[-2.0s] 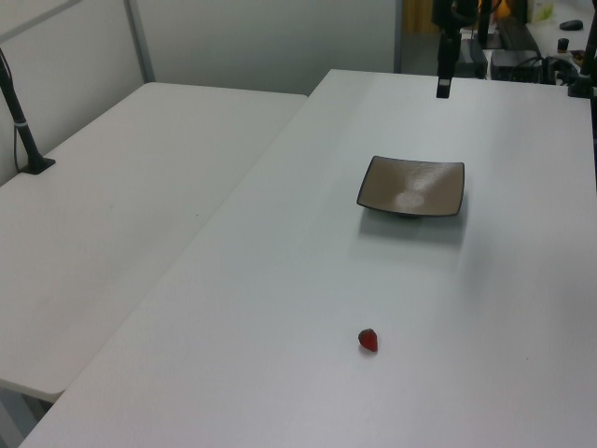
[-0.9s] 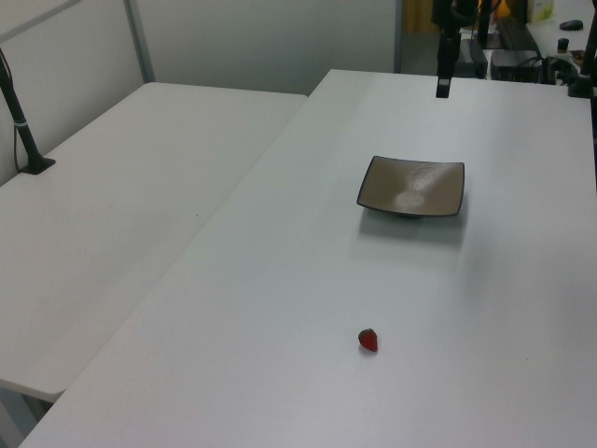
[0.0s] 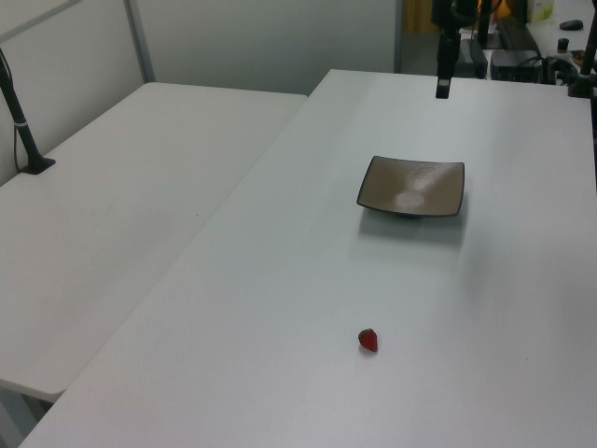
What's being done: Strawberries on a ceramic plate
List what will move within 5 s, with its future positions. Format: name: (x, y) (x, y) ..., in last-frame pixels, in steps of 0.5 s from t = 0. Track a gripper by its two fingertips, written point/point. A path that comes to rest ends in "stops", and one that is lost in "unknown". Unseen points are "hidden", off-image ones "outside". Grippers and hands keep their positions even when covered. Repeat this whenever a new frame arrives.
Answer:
red strawberry: (368, 340) (368, 340) (368, 340) (368, 340) (368, 340) (368, 340) (368, 340) (368, 340) (369, 339) (374, 320) (384, 280)
gripper: (445, 81)/(442, 99) (446, 81)/(443, 99) (447, 102)/(439, 123) (422, 162)/(409, 185) (400, 224)/(384, 253) (388, 265)/(370, 296) (385, 297)/(366, 330) (381, 315)/(365, 347) (375, 334)/(369, 348) (371, 326)/(364, 338) (389, 278)/(382, 288)

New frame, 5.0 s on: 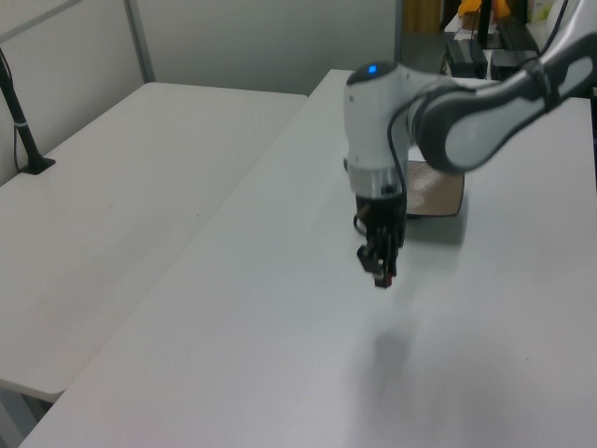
red strawberry: (384, 277) (416, 215) (424, 170) (430, 154) (431, 168) (421, 177) (414, 187) (405, 198) stops
gripper: (391, 275)/(383, 285) (422, 216)/(416, 223) (431, 172)/(424, 175) (439, 158)/(430, 160) (440, 172)/(430, 173) (429, 184)/(420, 185) (424, 187)/(414, 188) (431, 183)/(405, 186) (431, 158)/(407, 165) (449, 97)/(430, 108) (467, 54)/(450, 65)

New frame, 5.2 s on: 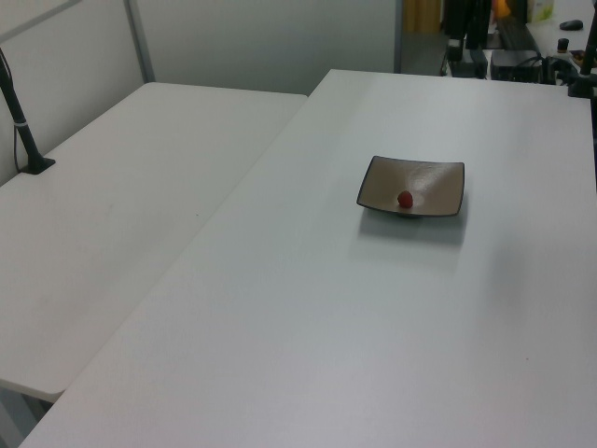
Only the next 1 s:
gripper: (471, 51)/(455, 62) (467, 57)/(458, 74) (459, 64)/(452, 82)

